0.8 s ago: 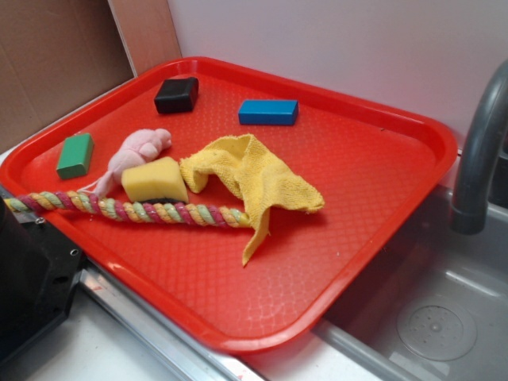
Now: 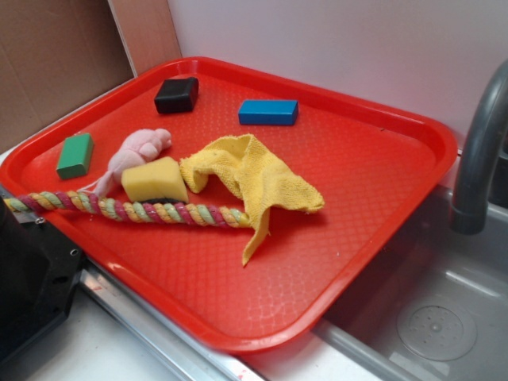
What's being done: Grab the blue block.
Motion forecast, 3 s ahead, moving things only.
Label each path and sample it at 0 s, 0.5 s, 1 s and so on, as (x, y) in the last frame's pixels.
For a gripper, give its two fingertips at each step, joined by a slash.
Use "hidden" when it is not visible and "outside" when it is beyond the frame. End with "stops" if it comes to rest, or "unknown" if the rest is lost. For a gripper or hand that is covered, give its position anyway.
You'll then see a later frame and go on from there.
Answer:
blue rectangular block: (268, 112) (268, 112) (268, 112) (268, 112) (268, 112) (216, 66) (164, 21)
robot's right gripper: outside (179, 4)/(191, 27) (221, 48)/(227, 78) (241, 72)/(250, 100) (264, 102)/(269, 130) (258, 114)/(260, 137) (172, 51)/(184, 68)

